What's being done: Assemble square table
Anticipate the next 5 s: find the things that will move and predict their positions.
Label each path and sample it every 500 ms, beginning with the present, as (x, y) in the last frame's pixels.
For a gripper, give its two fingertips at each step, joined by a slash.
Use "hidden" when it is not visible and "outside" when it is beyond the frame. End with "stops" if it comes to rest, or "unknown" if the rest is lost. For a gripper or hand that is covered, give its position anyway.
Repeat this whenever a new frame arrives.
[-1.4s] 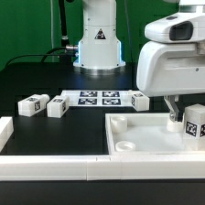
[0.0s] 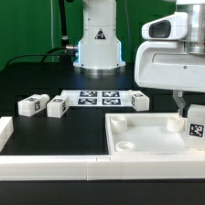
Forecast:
white square tabletop: (155, 137) (155, 137) (155, 137) (155, 137) (155, 137) (154, 137) (154, 137) (153, 136) (150, 135) (147, 134) (145, 134)
white table leg: (197, 128) (196, 128) (196, 128) (196, 128) (196, 128) (195, 128) (197, 128) (193, 127) (189, 127) (184, 126) (182, 126)
gripper: (189, 117)/outside (192, 116)/outside (182, 114)/outside (179, 117)/outside (180, 121)/outside (187, 120)/outside (188, 120)/(203, 118) (187, 118)/outside (171, 115)/(188, 121) (165, 108)/(200, 116) (163, 105)/outside

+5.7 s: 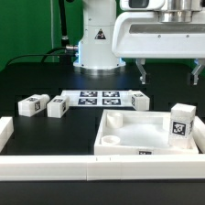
gripper: (151, 83)/(188, 83) (151, 84)/(188, 85) (138, 91)/(169, 91) (131, 94)/(160, 94) (124, 96)/(152, 94) (128, 96)/(156, 93) (126, 96)/(153, 95) (127, 92)/(154, 92) (127, 98)/(154, 97) (126, 102)/(152, 102) (134, 102)/(145, 102)

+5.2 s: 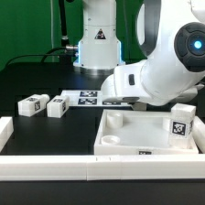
white table leg: (137, 101) (133, 93) (129, 84) (126, 83) (124, 83) (114, 85) (104, 90) (112, 95) (119, 105) (114, 112) (112, 114)
gripper: (133, 102)/(145, 102) (124, 78)/(137, 77) (123, 85)/(136, 83) (120, 79)/(134, 78) (117, 75)/(133, 74) (110, 76)/(126, 76) (92, 77)/(109, 77) (110, 87)/(128, 87) (109, 90)/(127, 90) (107, 101)/(125, 101) (102, 101)/(121, 101)

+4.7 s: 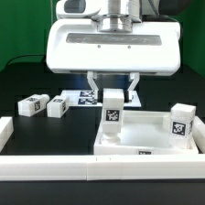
white table leg: (112, 114) (111, 114) (112, 114) (112, 114) (112, 117) (111, 121) (110, 121) (108, 121) stops
gripper: (103, 102)/(121, 102) (101, 101)/(120, 102) (102, 100)/(121, 101) (102, 100)/(120, 100) (103, 105)/(121, 106) (101, 108)/(119, 110) (92, 106)/(133, 107) (93, 91)/(137, 91) (96, 98)/(139, 96) (90, 98)/(132, 94) (85, 104)/(126, 102)

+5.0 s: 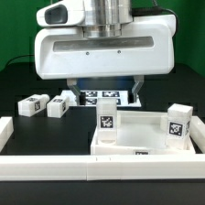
white square tabletop: (143, 134) (143, 134) (144, 134) (148, 133) (153, 132) stops
white table leg: (179, 127) (179, 127) (180, 126) (185, 125) (191, 123) (193, 122) stops
white table leg: (107, 121) (108, 121) (110, 121) (115, 121) (121, 121) (124, 121) stops
gripper: (85, 104)/(126, 102) (90, 107)/(125, 106) (100, 107)/(118, 106) (107, 106)/(123, 108) (119, 106)/(130, 110) (116, 104)/(137, 113) (111, 105)/(144, 111) (105, 109)/(145, 108) (105, 111)/(143, 108) (116, 110)/(133, 109) (116, 108)/(132, 110)

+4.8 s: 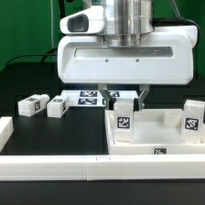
gripper: (115, 109)/(133, 110) (119, 108)/(132, 112) (122, 107)/(132, 113) (114, 106)/(144, 115) (108, 108)/(148, 111) (104, 111)/(143, 108) (112, 111)/(135, 109) (115, 110)/(133, 110) (116, 109)/(132, 112) (122, 108)/(131, 113) (117, 107)/(135, 117)

